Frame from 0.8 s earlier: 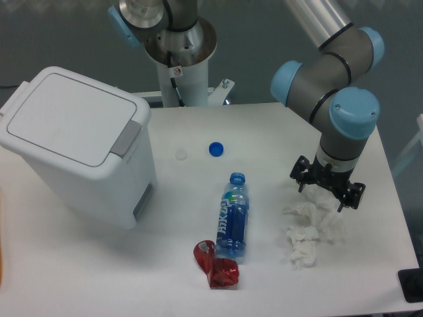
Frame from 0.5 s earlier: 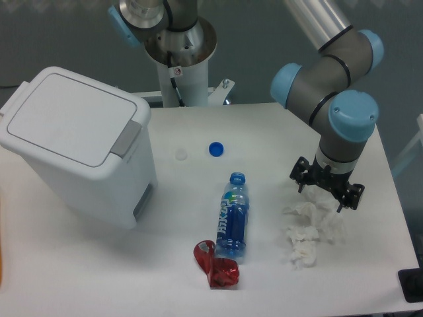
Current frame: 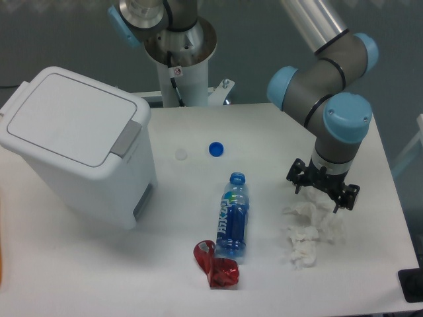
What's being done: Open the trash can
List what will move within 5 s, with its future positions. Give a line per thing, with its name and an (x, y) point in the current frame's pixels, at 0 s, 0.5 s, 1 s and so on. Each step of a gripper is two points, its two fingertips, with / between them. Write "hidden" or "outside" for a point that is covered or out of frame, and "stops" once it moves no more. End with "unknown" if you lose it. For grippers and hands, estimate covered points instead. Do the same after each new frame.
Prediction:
white trash can lid: (71, 119) (71, 119) (71, 119) (71, 119) (71, 119) (71, 119) (62, 110) (45, 93) (28, 76) (24, 73) (24, 73)
gripper: (334, 209)/(298, 191) (329, 211)/(289, 199) (267, 209)/(243, 202) (194, 191)/(193, 191) (142, 158)/(141, 158) (127, 144)/(126, 144) (130, 149)/(129, 148) (137, 150)/(127, 146) (173, 142)/(130, 127) (256, 177)/(210, 167) (299, 197)/(260, 184)

